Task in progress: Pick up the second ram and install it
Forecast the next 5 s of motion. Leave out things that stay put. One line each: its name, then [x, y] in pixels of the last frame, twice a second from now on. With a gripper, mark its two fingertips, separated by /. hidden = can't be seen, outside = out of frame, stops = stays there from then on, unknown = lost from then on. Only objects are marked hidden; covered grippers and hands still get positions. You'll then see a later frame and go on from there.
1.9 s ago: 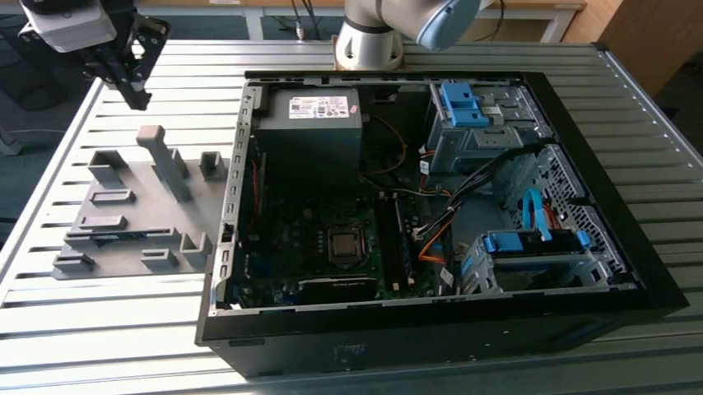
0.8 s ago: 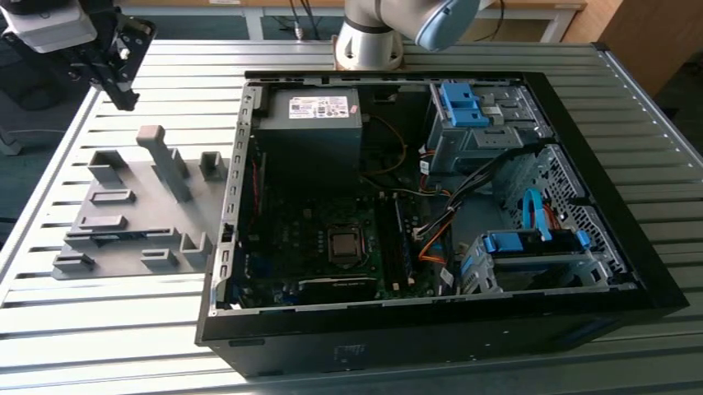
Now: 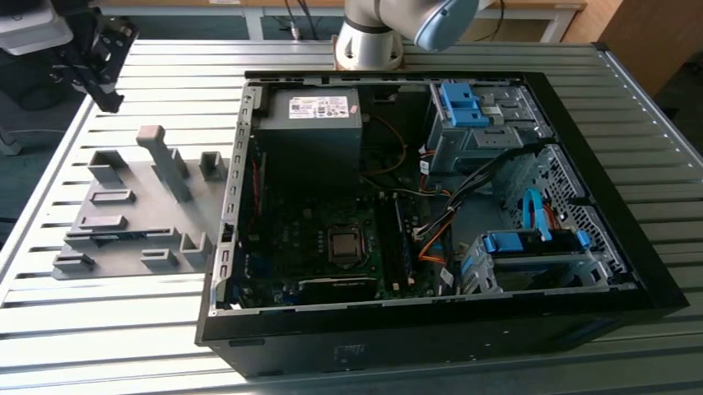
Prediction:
gripper: [123, 123]/[123, 123] [112, 127]/[111, 127] [97, 130]/[97, 130] [82, 131]/[81, 131] stops

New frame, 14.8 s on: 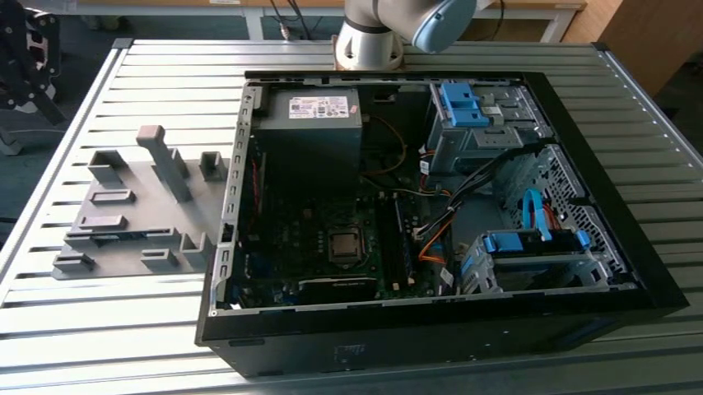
gripper: [66, 136]/[66, 136] [66, 136]/[65, 136] [65, 137]/[65, 137] [65, 137]/[65, 138] [65, 138]/[65, 138] [65, 138]/[64, 138] [65, 138]/[64, 138] [67, 135]/[63, 143] [68, 138]/[63, 147] [71, 140]/[64, 154] [74, 145]/[67, 159]

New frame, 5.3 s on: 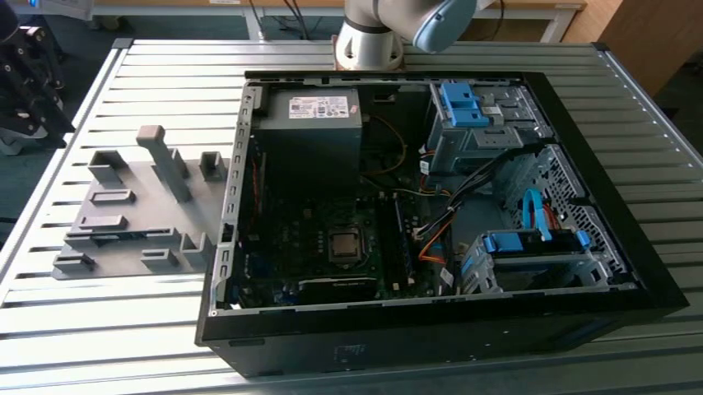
gripper: [75, 146]/[68, 160] [75, 146]/[68, 160] [77, 149]/[70, 163] [79, 158]/[72, 172] [80, 169]/[73, 183] [82, 176]/[76, 190] [85, 181]/[79, 195] [88, 185]/[81, 199] [90, 189]/[84, 203] [92, 194]/[86, 208] [93, 195]/[87, 209]

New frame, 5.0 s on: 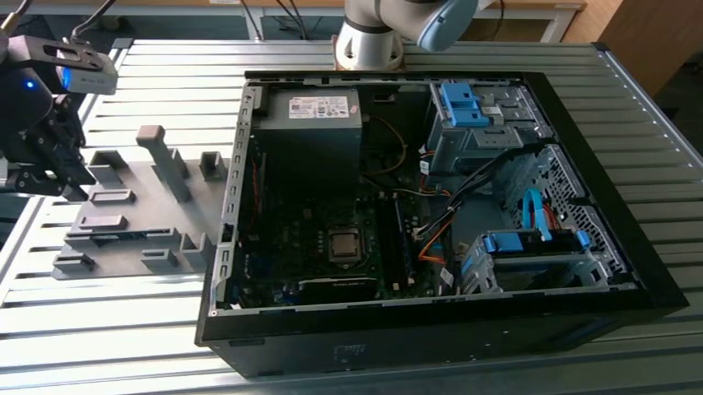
gripper: [93, 195]/[87, 209] [93, 195]/[87, 210] [94, 200]/[89, 214] [97, 206]/[91, 220] [98, 211]/[93, 225] [100, 215]/[95, 230] [103, 219]/[97, 233] [104, 220]/[98, 234] [105, 221]/[99, 235] [108, 225]/[103, 239] [111, 228]/[106, 242]

